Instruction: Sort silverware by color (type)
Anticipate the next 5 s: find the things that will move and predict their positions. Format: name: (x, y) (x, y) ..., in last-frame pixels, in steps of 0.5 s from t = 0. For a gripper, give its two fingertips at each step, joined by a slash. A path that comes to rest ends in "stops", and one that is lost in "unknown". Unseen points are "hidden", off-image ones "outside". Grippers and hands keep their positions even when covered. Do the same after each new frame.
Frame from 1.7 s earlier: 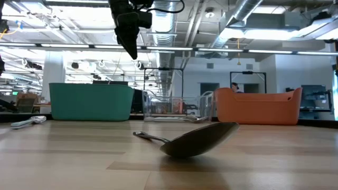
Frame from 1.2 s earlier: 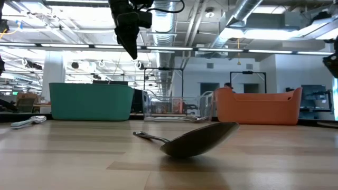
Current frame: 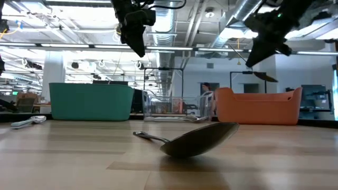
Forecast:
metal spoon: (257, 69) (257, 76) hidden hidden hidden hidden hidden hidden hidden hidden hidden
robot's left gripper: (143, 57)/(144, 55) (141, 57)/(142, 56) (137, 60)/(139, 59) (135, 61)/(138, 60) (129, 63)/(131, 62) (112, 64)/(115, 63) (79, 78)/(81, 78) (52, 83)/(56, 85) (44, 97)/(51, 98) (33, 112)/(43, 113) (23, 112)/(33, 114)
robot's right gripper: (247, 65)/(247, 65) (247, 69)/(247, 69) (252, 88)/(252, 88) (254, 106)/(254, 106) (258, 114)/(258, 113) (249, 104)/(250, 104) (244, 98)/(245, 98) stops

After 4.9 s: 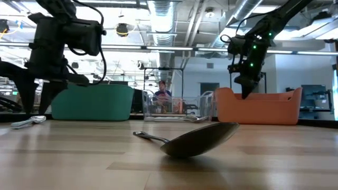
silver fork: (29, 122) (29, 122) (29, 122) (29, 122) (44, 116) (85, 89) (126, 63) (148, 63) (161, 74) (164, 89) (167, 104)
robot's left gripper: (28, 113)/(38, 114) (24, 112)/(35, 114) (24, 117)/(35, 118) (20, 128)/(29, 129) (31, 125)/(32, 125) (87, 90)/(87, 90) (135, 61)/(135, 61) (149, 48)/(149, 48) (168, 75)/(168, 74) (167, 93)/(167, 93) (165, 96)/(166, 96)
robot's right gripper: (243, 99)/(244, 98) (243, 99)/(244, 98) (243, 99)/(244, 98) (243, 99)/(244, 98) (242, 99)/(243, 98) (242, 99)/(243, 98) (239, 97)/(240, 96) (239, 97)/(240, 96) (234, 96)/(236, 96) stops

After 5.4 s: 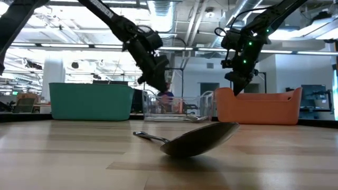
large dark metal spoon: (192, 140) (192, 140) (192, 140) (192, 140) (192, 140) (192, 140) (192, 140) (192, 140) (192, 140) (192, 140) (164, 140)
robot's left gripper: (165, 92)/(167, 91) (154, 61)/(156, 60) (140, 51)/(143, 50) (124, 56)/(125, 56) (123, 56)/(123, 56) (117, 66)/(118, 66) (110, 73)/(109, 72) (105, 71)/(102, 69) (106, 71)/(104, 69) stops
robot's right gripper: (233, 95)/(235, 95) (227, 81)/(229, 80) (215, 74)/(217, 75) (203, 62)/(209, 67) (190, 43)/(199, 54) (197, 38)/(206, 52) (190, 42)/(203, 62) (205, 70)/(234, 99) (207, 92)/(237, 116) (210, 98)/(241, 121) (215, 110)/(244, 131)

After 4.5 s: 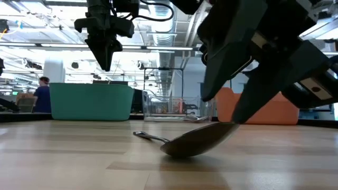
large dark metal spoon: (192, 140) (164, 140) (136, 141) (114, 141) (114, 141) (114, 141) (114, 141) (114, 141) (114, 141) (119, 141) (120, 142)
robot's left gripper: (108, 71)/(105, 69) (108, 71)/(105, 69) (109, 70)/(106, 69) (96, 71)/(93, 69) (90, 71)/(86, 69) (89, 71)/(86, 69) (90, 71)/(87, 69) (91, 71)/(87, 69) stops
robot's right gripper: (210, 98)/(241, 121) (215, 110)/(244, 131) (187, 138)/(220, 165) (148, 122)/(173, 146) (146, 82)/(165, 93) (148, 88)/(165, 97) (138, 101)/(156, 111) (144, 126)/(164, 133) (138, 125)/(158, 133) (148, 136)/(169, 143) (154, 129)/(173, 134)

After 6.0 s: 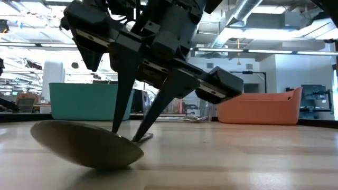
large dark metal spoon: (91, 144) (96, 146) (198, 145) (227, 143) (257, 140) (269, 138) (269, 138) (269, 138) (267, 138) (265, 139) (268, 138)
robot's right gripper: (131, 142)/(153, 149) (151, 150)/(173, 155) (178, 162)/(179, 162) (178, 145)/(178, 145) (228, 135)/(228, 135) (217, 89)/(217, 89) (220, 85)/(230, 87) (219, 126)/(241, 125) (225, 140)/(245, 137) (231, 162)/(242, 159) (233, 143)/(234, 143)

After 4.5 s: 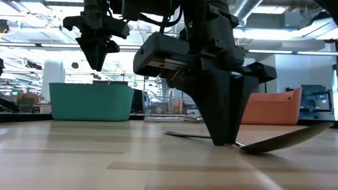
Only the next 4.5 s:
large dark metal spoon: (265, 139) (268, 138) (251, 62) (239, 49) (252, 57) (261, 84) (267, 99) hidden hidden hidden
robot's left gripper: (98, 71)/(94, 69) (98, 71)/(94, 69) (99, 71)/(95, 69) (104, 71)/(101, 69) (106, 71)/(106, 69) (105, 71)/(107, 70) (105, 71)/(108, 70) (106, 71)/(108, 70) (93, 69)/(97, 67) (61, 57)/(65, 55)
robot's right gripper: (231, 162)/(242, 159) (233, 143)/(234, 143) (236, 63)/(237, 63) (230, 47)/(230, 47) (248, 53)/(248, 53) (256, 85)/(256, 85) (260, 100)/(261, 100) (262, 102)/(262, 101) (264, 102)/(266, 99) (264, 102)/(266, 99)

